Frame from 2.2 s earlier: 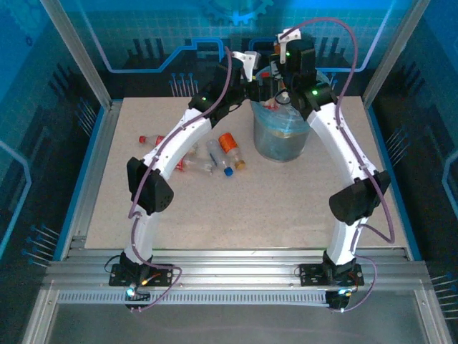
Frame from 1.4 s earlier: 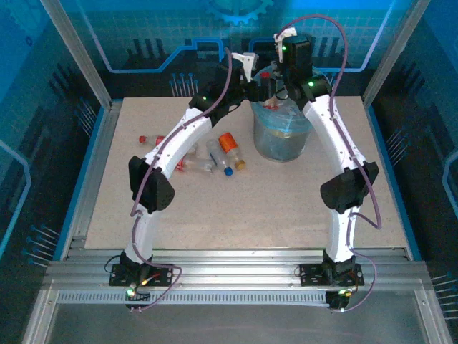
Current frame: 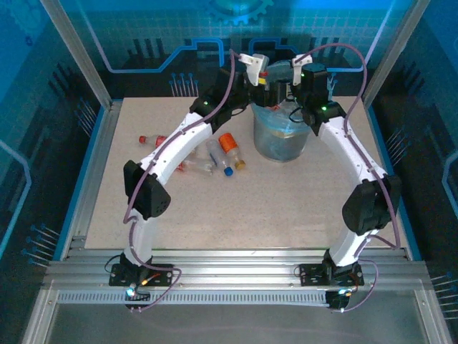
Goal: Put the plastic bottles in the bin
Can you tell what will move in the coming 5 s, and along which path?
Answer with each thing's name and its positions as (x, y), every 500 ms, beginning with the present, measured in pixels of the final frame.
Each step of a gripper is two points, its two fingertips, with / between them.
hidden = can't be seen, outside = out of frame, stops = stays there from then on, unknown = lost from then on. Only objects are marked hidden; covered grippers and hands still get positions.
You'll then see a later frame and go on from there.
robot's left gripper: (263, 81)/(283, 86) (250, 81)/(270, 84) (244, 82)/(265, 85) (243, 83)/(263, 85) (238, 81)/(259, 83) (191, 99)/(214, 101) (157, 148)/(181, 147) (156, 165)/(179, 160) (159, 167)/(180, 161) (159, 171)/(179, 163) (148, 173)/(167, 163)
robot's right gripper: (283, 81)/(303, 78) (291, 72)/(311, 71) (298, 86)/(316, 86) (297, 93)/(315, 94) (293, 84)/(315, 86) (240, 82)/(266, 75) (191, 130)/(210, 117) (190, 144)/(208, 132) (200, 145)/(216, 133) (213, 143)/(226, 135) (186, 162)/(198, 150)

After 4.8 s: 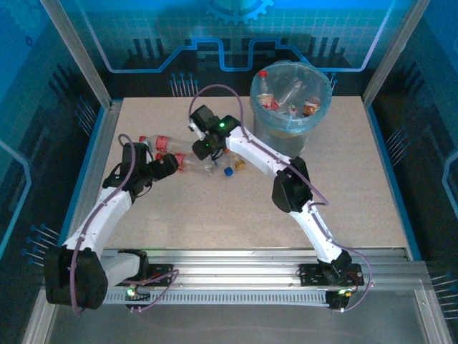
clear bottle with red label and red cap: (188, 163) (186, 166) (185, 169) (198, 163) (213, 157) (244, 147) (276, 137) (285, 133) (289, 132) (286, 132) (281, 132)
robot's left gripper: (153, 171)/(173, 162) (144, 173)/(163, 162) (143, 171)/(163, 160) (138, 161)/(159, 153) (176, 127)/(196, 125) (236, 111)/(252, 113) (278, 108)/(287, 110) (274, 104)/(287, 105) (269, 97)/(280, 97) (263, 96)/(273, 96) (249, 90)/(260, 89)
robot's right gripper: (200, 153)/(212, 144) (186, 173)/(197, 159) (190, 178)/(199, 167) (195, 180)/(203, 172) (221, 173)/(230, 166) (254, 161)/(264, 154) (283, 160)/(294, 153) (291, 156)/(303, 150) (292, 156)/(304, 151) (289, 157)/(301, 152) (285, 156)/(296, 150)

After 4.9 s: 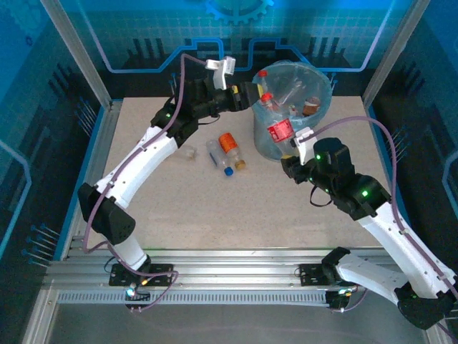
clear bottle with red label and red cap: (282, 133) (279, 130) (276, 131) (274, 128) (278, 110) (285, 88) (287, 89) (293, 95) (288, 103) stops
robot's left gripper: (251, 91)/(261, 90) (244, 87)/(252, 86) (245, 90)/(256, 88) (257, 93)/(262, 92) (265, 83)/(267, 83) (262, 36)/(268, 35) (272, 54)/(279, 55) (282, 74)/(289, 77) (279, 89)/(285, 92) (276, 90)/(292, 96) (274, 67)/(293, 74)
robot's right gripper: (286, 157)/(297, 151) (284, 155)/(295, 149) (281, 155)/(292, 149) (278, 154)/(289, 148) (277, 146)/(290, 139) (302, 116)/(335, 111) (310, 114)/(344, 112) (304, 119)/(336, 117) (299, 123)/(330, 122) (302, 125)/(333, 124) (304, 124)/(335, 123)

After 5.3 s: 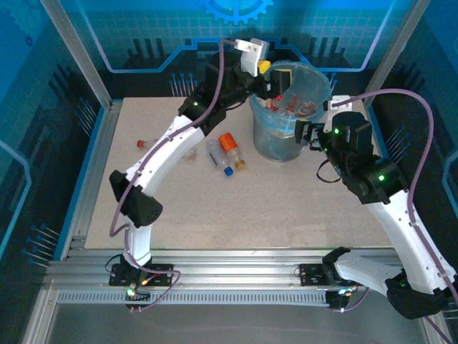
clear bottle with blue cap: (219, 157) (219, 157) (219, 157) (219, 157) (219, 157) (220, 157) (219, 157) (218, 153) (218, 119) (272, 84) (291, 65)
robot's left gripper: (269, 65)/(289, 72) (224, 67)/(246, 75) (148, 120)/(170, 117) (138, 143)/(155, 133) (140, 146)/(156, 136) (143, 147)/(158, 137) (144, 147)/(159, 137) (141, 140)/(156, 130) (148, 119)/(165, 111) (197, 100)/(215, 100) (203, 102)/(222, 103)
robot's right gripper: (304, 121)/(335, 120) (277, 111)/(306, 106) (205, 122)/(229, 109) (191, 135)/(208, 122) (207, 138)/(224, 127) (208, 153)/(222, 143) (210, 158)/(222, 151) (210, 154)/(220, 148) (209, 122)/(219, 117) (271, 59)/(284, 56) (283, 55)/(294, 50)

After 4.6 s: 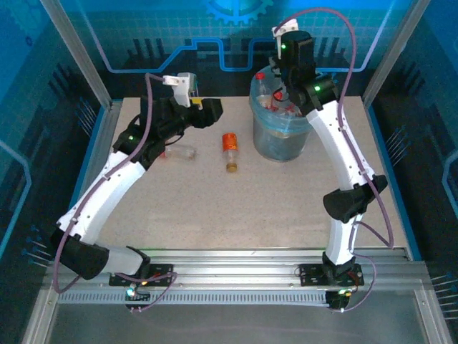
clear bottle with blue cap: (285, 77) (292, 62) (296, 68) (299, 72) hidden hidden hidden hidden hidden (310, 100) (310, 100)
robot's left gripper: (201, 101)/(220, 101) (204, 103)/(223, 104) (207, 105)/(225, 106) (207, 106)/(226, 106) (207, 106)/(225, 106) (206, 106)/(225, 106) (193, 108)/(214, 108) (166, 116)/(188, 113) (152, 130)/(173, 124) (152, 135)/(173, 129) (155, 137)/(176, 132)
robot's right gripper: (282, 52)/(295, 49) (282, 60)/(293, 55) (289, 70)/(303, 65) (288, 69)/(305, 63) (286, 70)/(303, 64) (285, 69)/(303, 64) (272, 67)/(292, 62) (254, 74)/(273, 69) (203, 105)/(224, 94) (206, 134)/(226, 125) (217, 145)/(236, 138)

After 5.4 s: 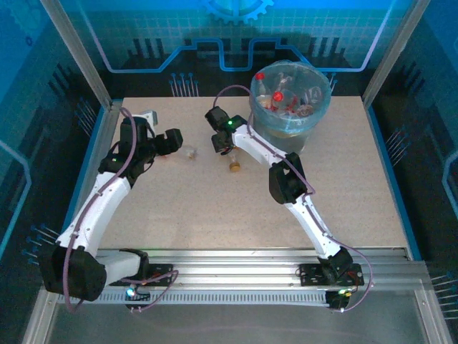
bottle with orange label: (231, 151) (225, 145) (235, 78) (281, 72) (295, 67) (302, 71) hidden hidden hidden (301, 95) (301, 95)
robot's left gripper: (156, 139)/(177, 135) (157, 137)/(177, 132) (189, 93)/(208, 93) (221, 97)/(240, 100) (221, 99)/(240, 102) (221, 100)/(241, 103) (221, 100)/(240, 103) (220, 102)/(240, 105) (208, 109)/(229, 111) (143, 141)/(167, 137) (129, 171)/(151, 161)
robot's right gripper: (221, 145)/(237, 140) (214, 138)/(225, 134) (230, 60)/(246, 55) (271, 49)/(286, 45) (288, 48)/(302, 46) (290, 55)/(311, 54) (293, 45)/(310, 46) (298, 75)/(313, 77) (291, 62)/(312, 65) (206, 79)/(230, 69) (162, 147)/(177, 131)

